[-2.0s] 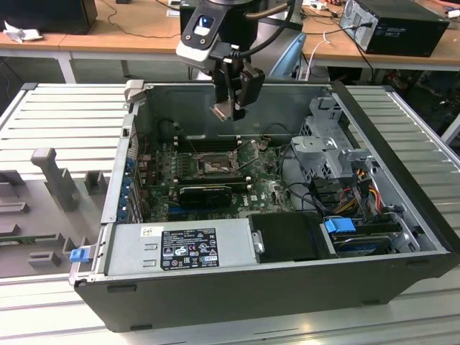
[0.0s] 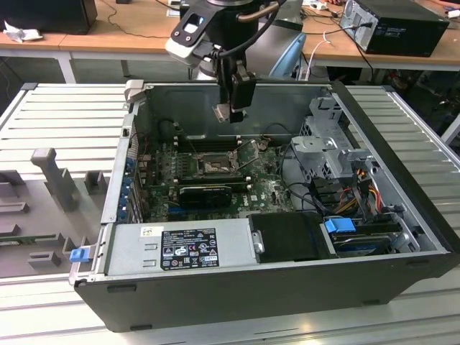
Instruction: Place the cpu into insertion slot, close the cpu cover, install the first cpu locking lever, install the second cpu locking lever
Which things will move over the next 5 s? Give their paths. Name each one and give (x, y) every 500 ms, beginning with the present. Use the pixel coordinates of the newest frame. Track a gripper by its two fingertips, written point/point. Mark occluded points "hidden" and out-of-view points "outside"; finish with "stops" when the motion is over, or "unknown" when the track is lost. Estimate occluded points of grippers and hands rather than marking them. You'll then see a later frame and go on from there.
silver cpu chip: (230, 111) (230, 112) (230, 112) (231, 113) (231, 114) (231, 115) (231, 117) (231, 120) (230, 124) (229, 128) (228, 132)
gripper: (235, 123)/(227, 107) (235, 123)/(227, 108) (234, 124)/(228, 108) (234, 124)/(229, 108) (233, 125)/(230, 110) (233, 127)/(230, 111) (233, 129)/(230, 113) (232, 131)/(229, 115) (231, 134)/(229, 118) (230, 140)/(228, 124) (230, 144)/(226, 128)

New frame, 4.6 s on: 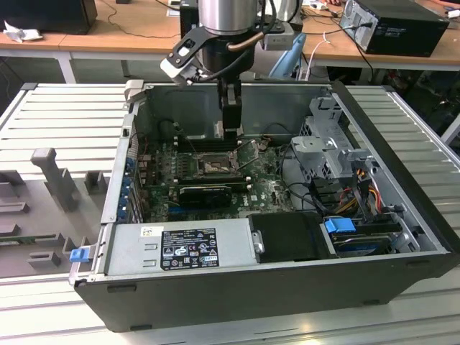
silver cpu chip: (229, 129) (228, 132) (227, 136) (226, 141) (225, 144) (224, 147) (223, 150) (222, 153) stops
gripper: (230, 141)/(228, 125) (230, 144)/(226, 128) (229, 149)/(225, 133) (229, 151)/(225, 135) (228, 154)/(225, 137) (228, 157)/(224, 141) (225, 161)/(222, 145) (224, 164)/(221, 148) stops

